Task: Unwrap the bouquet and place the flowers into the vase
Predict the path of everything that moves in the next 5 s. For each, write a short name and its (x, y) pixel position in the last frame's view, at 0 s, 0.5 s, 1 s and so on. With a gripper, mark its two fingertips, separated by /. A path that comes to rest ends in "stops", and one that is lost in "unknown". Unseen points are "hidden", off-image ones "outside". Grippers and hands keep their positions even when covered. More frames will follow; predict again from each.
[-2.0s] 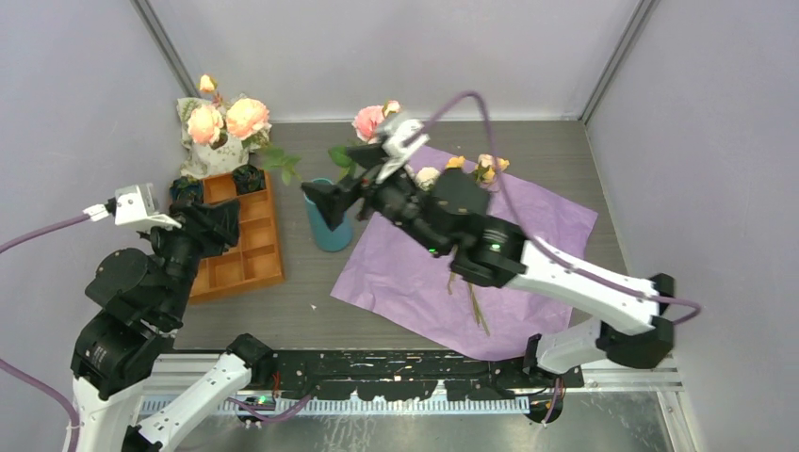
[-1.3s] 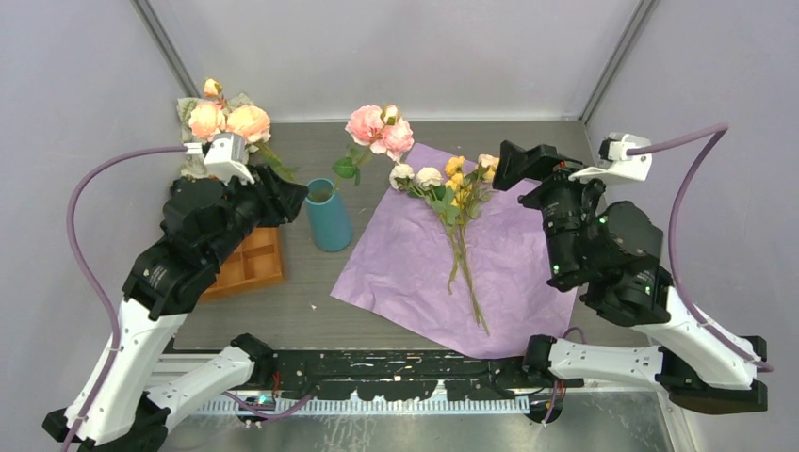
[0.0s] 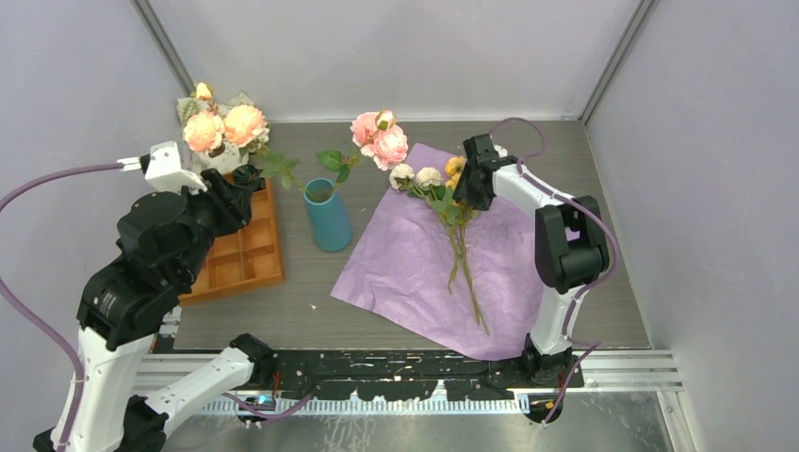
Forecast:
yellow rose stem: (472, 212) (469, 200) (467, 188) (464, 179) (462, 179) (458, 179) (458, 179) (458, 188) (456, 191) (454, 192) (446, 198)
pale rosebud stem: (434, 217) (434, 217) (434, 217) (434, 217) (434, 217) (434, 217) (434, 217) (434, 217) (433, 216) (426, 208) (401, 181)
robot's left gripper: (231, 191)/(250, 187) (229, 193)/(247, 189) (229, 195)/(247, 190) (245, 197)/(263, 195) (296, 196)/(309, 203) (375, 220)/(388, 229) (427, 232)/(446, 246) (431, 220)/(455, 236) (441, 220)/(453, 227) (440, 219)/(440, 219) (415, 188)/(415, 188)
robot's right gripper: (459, 202)/(474, 208) (463, 209)/(465, 209) (468, 185)/(469, 186) (467, 171)/(467, 172) (460, 173)/(461, 173) (458, 174)/(459, 174) (455, 176)/(456, 176) (452, 187)/(453, 187) (452, 192)/(452, 193) (451, 193)/(451, 193) (442, 196)/(449, 198)

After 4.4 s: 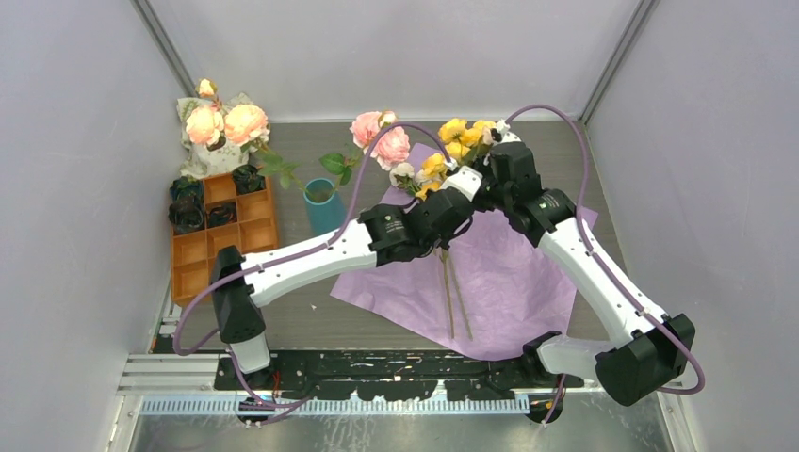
yellow rose stem: (454, 192) (449, 197) (433, 219) (422, 243) stops
pale rosebud stem: (432, 215) (402, 182) (393, 171) (392, 155) (391, 142) (366, 125) (334, 96) (302, 67) (236, 59) (171, 51) (273, 81)
robot's left gripper: (442, 221)/(443, 221) (415, 188)/(415, 188) (415, 178)/(416, 178) (417, 173)/(418, 173) (385, 117)/(385, 118) (271, 90)/(271, 90) (281, 82)/(281, 82) (237, 54)/(237, 54) (227, 52)/(227, 52) (133, 38)/(134, 38) (226, 56)/(226, 56)
robot's right gripper: (451, 194)/(452, 194) (442, 195)/(449, 197) (440, 199)/(466, 206) (456, 190)/(486, 199) (465, 187)/(496, 197) (463, 190)/(493, 200) (457, 192)/(487, 201) (456, 192)/(485, 202) (455, 192)/(484, 202) stops

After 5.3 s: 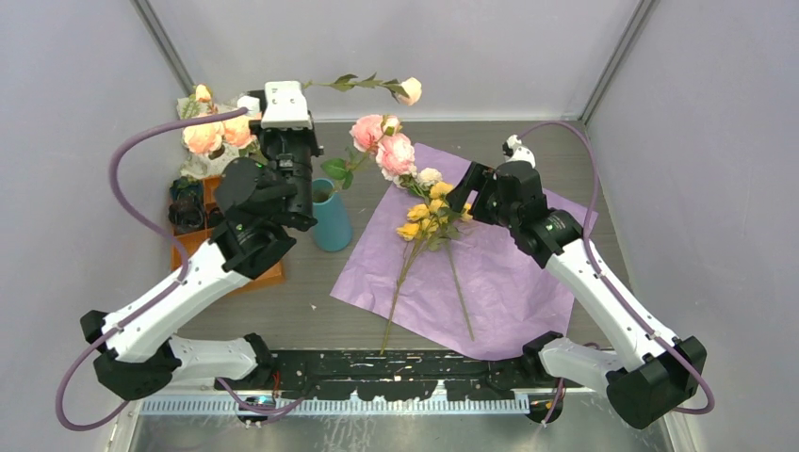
pale rosebud stem: (348, 102) (327, 96) (317, 96) (324, 103) (332, 109) (339, 116) (334, 142) (345, 164) (350, 171) stops
robot's left gripper: (291, 95)/(292, 95) (278, 104)/(278, 104) (264, 102)/(265, 102) (265, 92)/(266, 92) (277, 95)/(278, 95) (290, 113)/(291, 113) (293, 146)/(294, 146) (310, 171)/(310, 171) (315, 180)/(315, 180) (308, 188)/(322, 185) (298, 186)/(315, 183)
robot's right gripper: (449, 196)/(478, 206) (449, 198)/(479, 207) (447, 199)/(476, 208) (443, 200)/(472, 209) (441, 201)/(470, 210) (441, 203)/(470, 212) (440, 205)/(468, 214) (439, 205)/(467, 215) (438, 205)/(465, 215) (434, 205)/(461, 215) (428, 207)/(454, 217)

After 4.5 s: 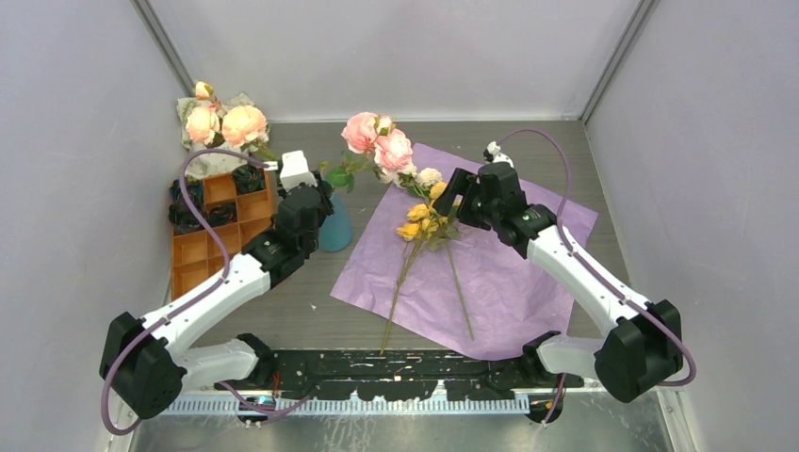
yellow rose stem: (422, 243) (422, 243) (422, 243) (419, 243) (422, 229) (436, 196) (534, 113) (350, 64) (252, 124) (275, 97) (282, 97)
robot's left gripper: (309, 188)/(321, 185) (297, 187)/(314, 183) (281, 173)/(296, 172) (224, 191)/(240, 190) (219, 204)/(236, 203) (193, 214)/(209, 212) (193, 215)/(210, 213) (188, 217)/(206, 214) (182, 220)/(199, 216) stops
robot's right gripper: (435, 205)/(463, 215) (428, 207)/(454, 218) (427, 219)/(448, 228) (418, 237)/(433, 244) (409, 232)/(410, 233) (426, 200)/(427, 200) (491, 127)/(492, 127) (335, 76)/(336, 75) (256, 162)/(257, 161) (260, 110)/(262, 109) (268, 103)/(270, 102)

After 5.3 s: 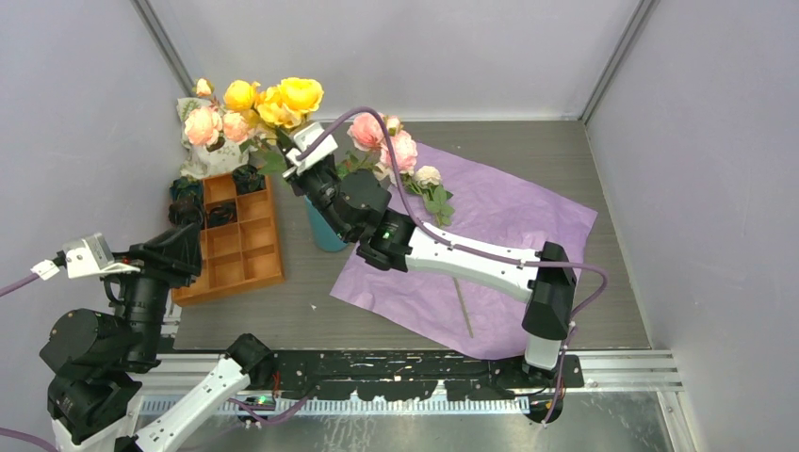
yellow rose stem: (282, 127) (291, 133) (299, 150) (303, 159) (284, 188) (271, 198) (267, 189) (262, 180) stops
white rose stem: (438, 226) (438, 226) (438, 226) (438, 226) (438, 226) (438, 226) (438, 226) (438, 226) (441, 222) (443, 219) (496, 129)
robot's left gripper: (179, 225)/(196, 221) (181, 225)/(198, 221) (183, 224)/(201, 220) (191, 220)/(209, 217) (201, 215)/(218, 212) (170, 203)/(186, 200) (206, 178)/(224, 176) (230, 155)/(249, 156) (271, 163)/(289, 165) (255, 159)/(274, 162) (299, 160)/(317, 167)
robot's right gripper: (280, 139)/(282, 138) (291, 145)/(293, 144) (286, 181)/(309, 168) (294, 196)/(324, 179) (332, 235)/(359, 220) (412, 251)/(436, 246) (447, 256)/(460, 256) (443, 249)/(453, 250) (445, 254)/(447, 255) (450, 248)/(451, 248) (483, 200)/(483, 200)

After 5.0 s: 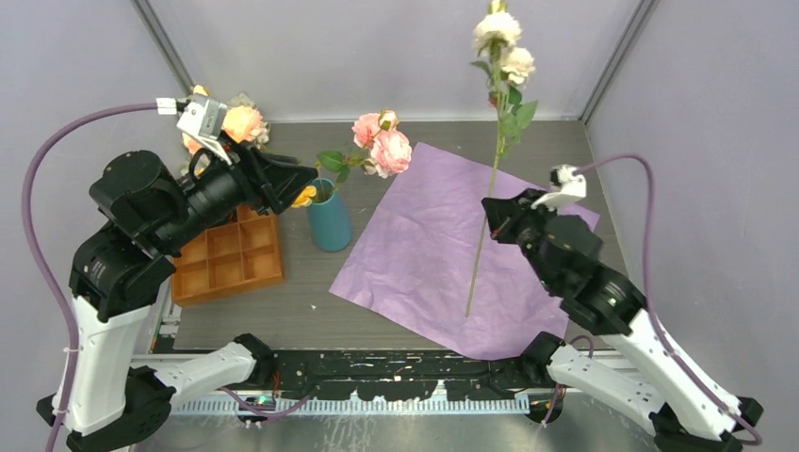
white rose stem: (499, 122) (393, 117) (311, 153) (267, 161) (218, 139) (229, 106) (277, 79) (283, 73) stops
robot's left gripper: (303, 160)/(320, 167) (367, 168)/(376, 184) (354, 173)/(358, 200) (327, 181)/(329, 186) (298, 153)/(301, 157) (271, 109)/(276, 110) (277, 86)/(283, 87) (283, 71)/(289, 72) (286, 65)/(292, 67) (284, 63)/(290, 64) (290, 78)/(296, 80)
robot's right gripper: (483, 199)/(484, 199) (411, 207)/(411, 207) (354, 259)/(354, 259) (345, 260)/(345, 260) (353, 260)/(373, 232) (426, 237)/(451, 214) (441, 233)/(469, 216) stops

